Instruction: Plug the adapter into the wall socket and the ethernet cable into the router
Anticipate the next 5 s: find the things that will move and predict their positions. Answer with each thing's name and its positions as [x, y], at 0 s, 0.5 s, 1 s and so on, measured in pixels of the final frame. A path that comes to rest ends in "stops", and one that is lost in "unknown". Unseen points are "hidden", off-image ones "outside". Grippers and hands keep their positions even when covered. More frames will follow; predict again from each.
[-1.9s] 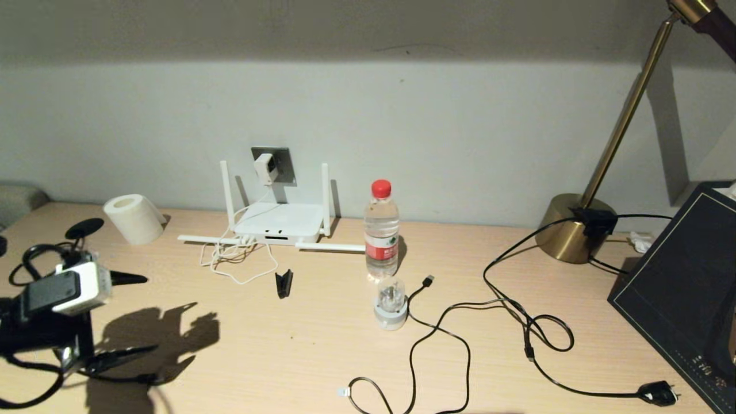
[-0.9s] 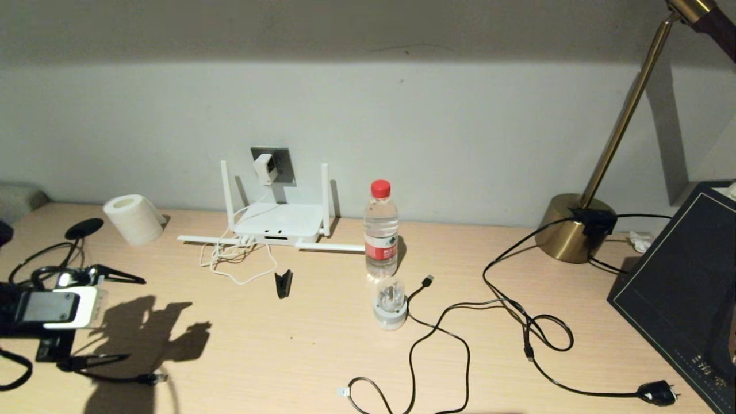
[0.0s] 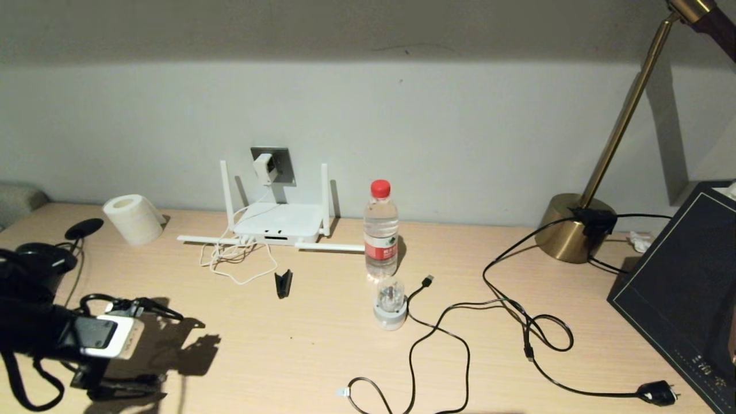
black ethernet cable plug: [149, 378] [149, 378] [149, 378] [149, 378] [149, 378] [149, 378] [152, 377] [156, 375] [172, 346] [198, 311] [250, 270]
robot's left gripper: [150, 357] [132, 354] [137, 352] [150, 351] [146, 354] [142, 362] [146, 367] [143, 381] [162, 347] [178, 323] [232, 276]

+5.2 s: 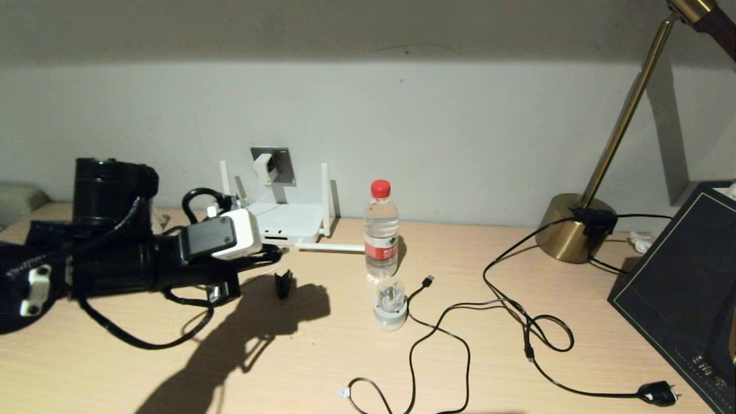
black ethernet cable plug: [275, 253] [314, 265] [308, 273] [320, 242] [334, 236] [345, 240] [344, 243] [339, 240] [341, 242] stops
robot's left gripper: [261, 263] [301, 274] [293, 284] [305, 255] [320, 247] [333, 247] [331, 256] [330, 252] [332, 254] stops
robot's right gripper: outside outside outside outside [556, 256] [416, 249] [386, 242] [370, 243] [373, 243] [378, 235] [377, 236]

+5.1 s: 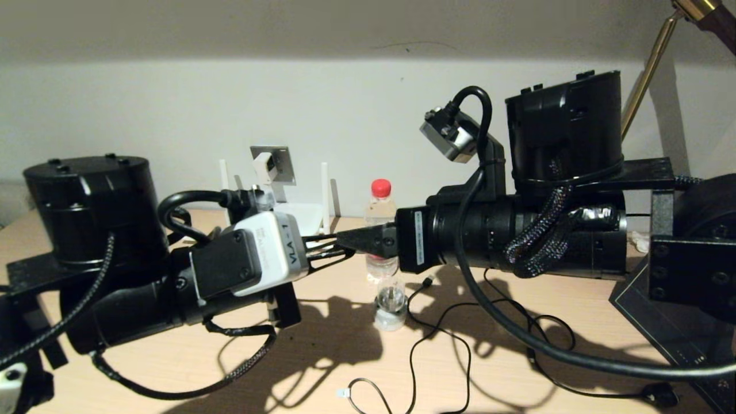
black ethernet cable plug: [343, 245] [346, 244] [346, 248] [347, 245] [351, 221] [354, 201] [361, 174] [357, 154] stops
robot's left gripper: [334, 257] [337, 258] [341, 262] [339, 261] [318, 250] [324, 220] [317, 188] [318, 191] [318, 185] [325, 170] [333, 166]
robot's right gripper: [376, 236] [373, 238] [369, 245] [367, 246] [378, 212] [379, 191] [391, 176] [388, 143] [385, 149] stops

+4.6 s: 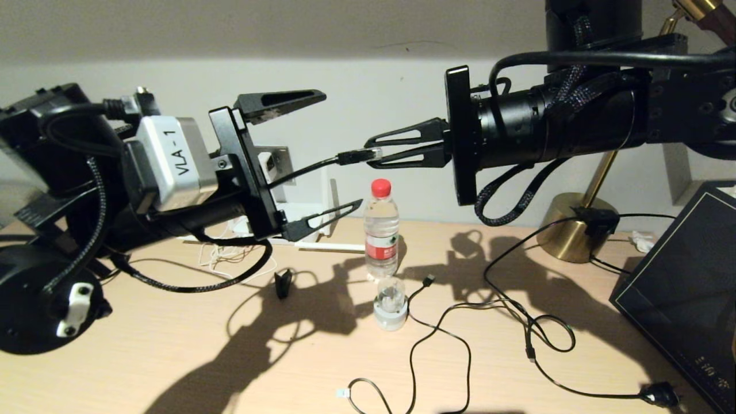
black ethernet cable plug: [359, 156] [360, 158] [361, 160] [361, 161] [360, 163] [361, 167] [341, 167] [292, 160] [263, 182] [253, 227] [254, 262]
robot's left gripper: [327, 170] [333, 167] [335, 172] [335, 174] [343, 185] [343, 192] [340, 201] [284, 196] [234, 222] [223, 250] [227, 281]
robot's right gripper: [387, 149] [388, 153] [388, 153] [388, 155] [388, 155] [388, 157] [389, 155] [433, 171] [599, 195] outside outside

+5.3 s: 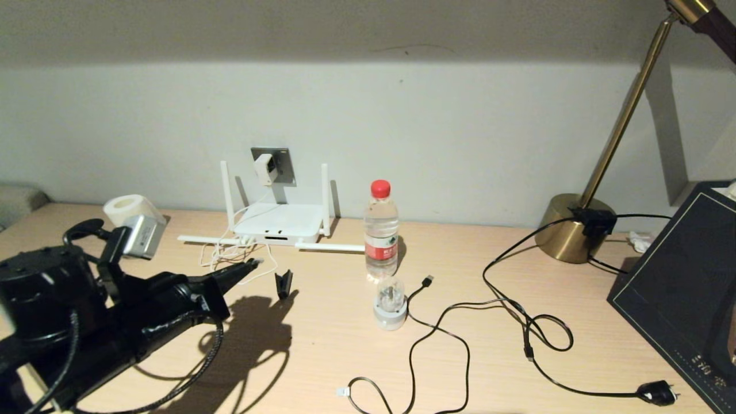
black ethernet cable plug: [252, 265] [252, 267] [256, 286] [257, 293] [255, 289] [260, 272] [257, 258] [248, 250] [254, 250] [261, 251] [265, 252]
robot's left gripper: [232, 281] [241, 281] [249, 300] [248, 309] [246, 304] [254, 287] [251, 271] [238, 266] [248, 263] [255, 263] [258, 267]

